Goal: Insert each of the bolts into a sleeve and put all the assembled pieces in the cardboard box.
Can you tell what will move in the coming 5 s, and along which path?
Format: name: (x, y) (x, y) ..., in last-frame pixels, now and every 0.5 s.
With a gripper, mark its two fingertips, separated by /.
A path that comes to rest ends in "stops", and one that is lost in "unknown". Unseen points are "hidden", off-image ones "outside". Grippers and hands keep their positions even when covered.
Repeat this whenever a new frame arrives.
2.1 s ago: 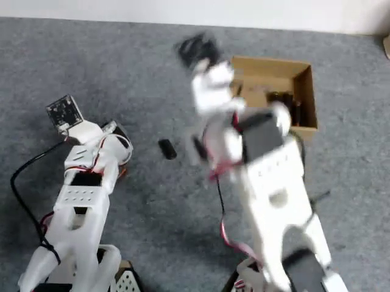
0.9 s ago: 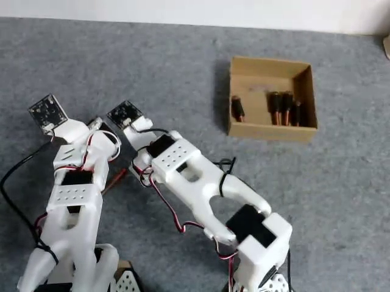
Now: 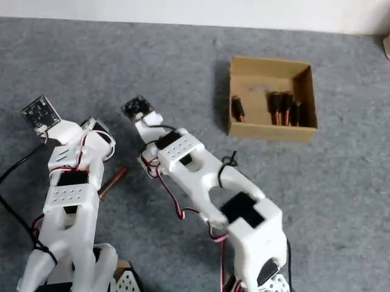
left gripper: (91, 134)/(94, 134) (89, 134)/(93, 134) (87, 134)/(91, 134) (76, 133)/(80, 131) (66, 173)/(69, 170) (76, 209)/(82, 205) (71, 197)/(75, 194) (74, 196)/(79, 193) (77, 194)/(82, 193) (82, 193)/(87, 197) (92, 196)/(97, 202)
right gripper: (155, 159)/(177, 146) (157, 155)/(173, 146) (167, 146)/(178, 140) (188, 130)/(200, 124) (237, 166)/(250, 162) (243, 187)/(257, 184) (245, 190)/(258, 187) (246, 190)/(259, 187) (247, 190)/(260, 188) (248, 191)/(262, 188) (251, 191)/(265, 190)

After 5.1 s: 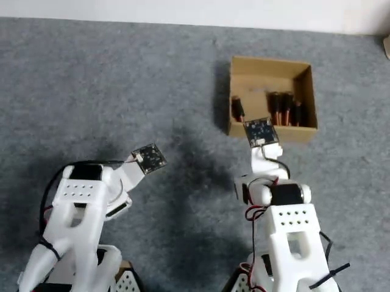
copper bolt: hidden hidden hidden (110, 186) (105, 176) (92, 157) (93, 165) (91, 170) (100, 174) stops
left gripper: (94, 196)/(99, 203) (99, 182)/(105, 190) (100, 180)/(112, 193) (103, 181)/(116, 191) (99, 175)/(108, 177) (88, 158)/(97, 154) (91, 170)/(98, 160) (89, 176)/(100, 163) (97, 178)/(128, 163) (87, 165)/(119, 187) (72, 176)/(96, 223)

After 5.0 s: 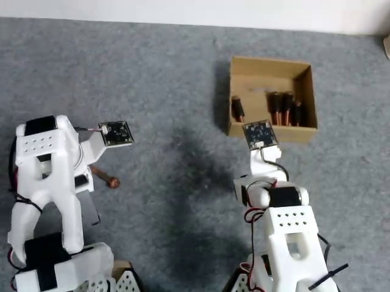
copper bolt: (100, 174) (100, 174) (104, 172) (104, 172) (104, 173) (104, 173) (103, 173) (103, 174) (102, 172) (98, 164) (96, 159)
left gripper: (72, 176)/(96, 223) (73, 178)/(97, 224) (92, 167)/(105, 214) (92, 166)/(101, 198) (90, 160)/(93, 182) (99, 163)/(103, 200) (103, 164)/(108, 203) (103, 165)/(110, 198) (103, 165)/(110, 191) (101, 161)/(105, 179) (94, 148)/(98, 160)

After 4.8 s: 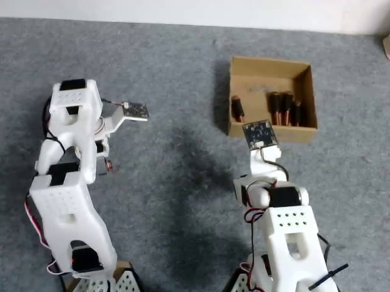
black sleeve: hidden hidden hidden hidden hidden (220, 170) (195, 162) (195, 160) (194, 159) (193, 160) (196, 159)
copper bolt: (96, 159) hidden hidden hidden (70, 123) (113, 137) (168, 120) (174, 129) (178, 133) (181, 137) (189, 145)
left gripper: (99, 158)/(102, 172) (87, 132)/(92, 141) (75, 115)/(82, 121) (64, 113)/(75, 116) (63, 116)/(76, 118) (107, 128)/(120, 128) (158, 105)/(175, 104) (161, 114)/(177, 110) (165, 120)/(180, 115) (169, 123)/(184, 118) (180, 134)/(198, 133)
right gripper: (251, 193)/(264, 192) (251, 193)/(264, 192) (250, 193)/(263, 191) (247, 191)/(260, 189) (239, 186)/(253, 183) (211, 170)/(226, 164) (186, 160)/(199, 151) (186, 157)/(199, 148) (185, 157)/(199, 148) (183, 158)/(198, 149) (186, 156)/(201, 147)

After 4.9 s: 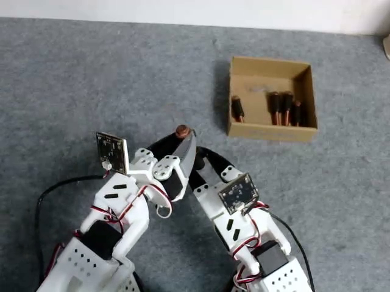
black sleeve: (196, 159) (196, 159) (196, 159) (201, 155) (219, 144) (238, 133) hidden hidden hidden (266, 99) (266, 99)
copper bolt: (188, 145) (192, 145) (195, 147) (201, 156) (220, 145) (238, 134) (251, 122) (259, 110) (265, 105) stops
left gripper: (179, 133)/(193, 130) (184, 136)/(216, 144) (186, 135)/(231, 154) (172, 126)/(216, 144) (155, 121)/(183, 131) (138, 116)/(149, 118) (131, 113)/(136, 112) (131, 112)/(136, 111) (131, 111)/(136, 111) (131, 111)/(136, 111) (136, 113)/(141, 113)
right gripper: (186, 156)/(200, 147) (187, 156)/(202, 146) (188, 155)/(203, 146) (193, 152)/(207, 144) (211, 141)/(226, 135) (230, 130)/(244, 126) (243, 118)/(257, 116) (254, 105)/(266, 104) (259, 99)/(272, 100) (263, 74)/(287, 75) (291, 46)/(343, 64)

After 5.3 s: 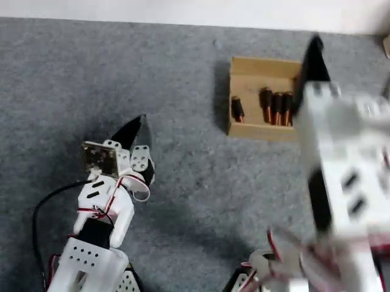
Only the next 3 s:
left gripper: (141, 116)/(146, 115) (139, 126)/(146, 125) (124, 159)/(131, 159) (124, 191)/(130, 192) (127, 207)/(133, 209) (127, 210)/(132, 212) (127, 210)/(132, 212)
right gripper: (316, 35)/(389, 70) (289, 125)/(353, 136) (268, 160)/(323, 160) (259, 168)/(302, 169) (248, 179)/(276, 180) (249, 204)/(260, 204) (249, 204)/(260, 204)

